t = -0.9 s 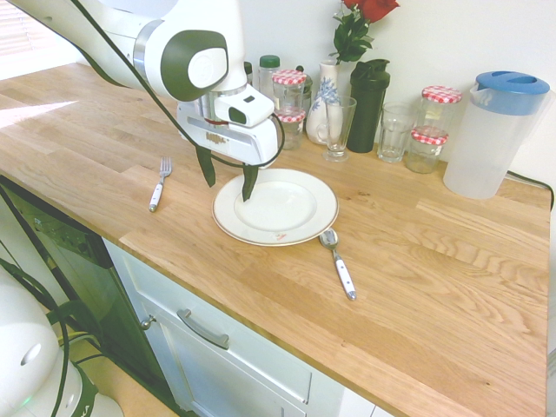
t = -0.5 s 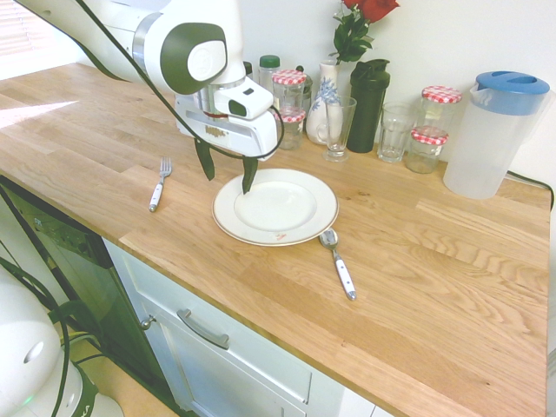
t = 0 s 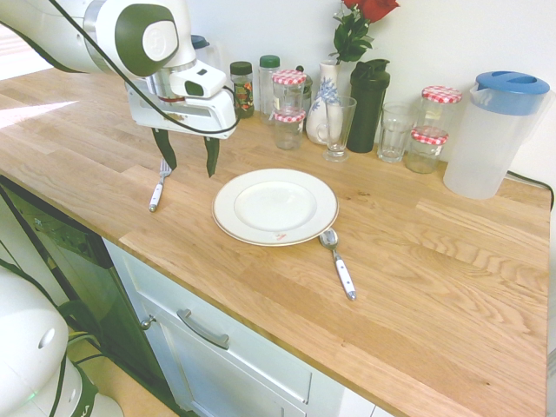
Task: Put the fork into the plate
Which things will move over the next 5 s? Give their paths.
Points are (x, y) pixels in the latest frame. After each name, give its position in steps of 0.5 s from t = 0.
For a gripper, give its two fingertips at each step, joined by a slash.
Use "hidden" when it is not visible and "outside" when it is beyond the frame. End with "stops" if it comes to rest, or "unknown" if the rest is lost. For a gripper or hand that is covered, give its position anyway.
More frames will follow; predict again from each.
white-handled fork: (161, 184) (161, 184) (161, 184) (161, 184) (161, 184) (161, 184) (165, 182) (174, 168) (201, 159) (238, 169) (261, 181)
gripper: (208, 171)/(173, 165) (186, 172)/(151, 170) (179, 186)/(145, 185) (178, 194)/(143, 193) (175, 191)/(146, 190) (169, 192)/(154, 192) (162, 191)/(159, 191) (167, 182)/(166, 182) (198, 167)/(197, 166) (240, 180)/(238, 180) (259, 189)/(258, 189)

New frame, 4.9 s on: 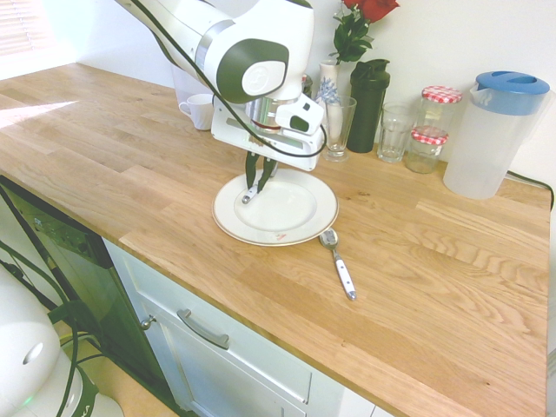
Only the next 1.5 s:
white-handled fork: (261, 180) (261, 187) (261, 190) (262, 193)
gripper: (257, 188)/(256, 187) (262, 195)/(261, 194) (262, 197)/(261, 196) (265, 199)/(259, 197)

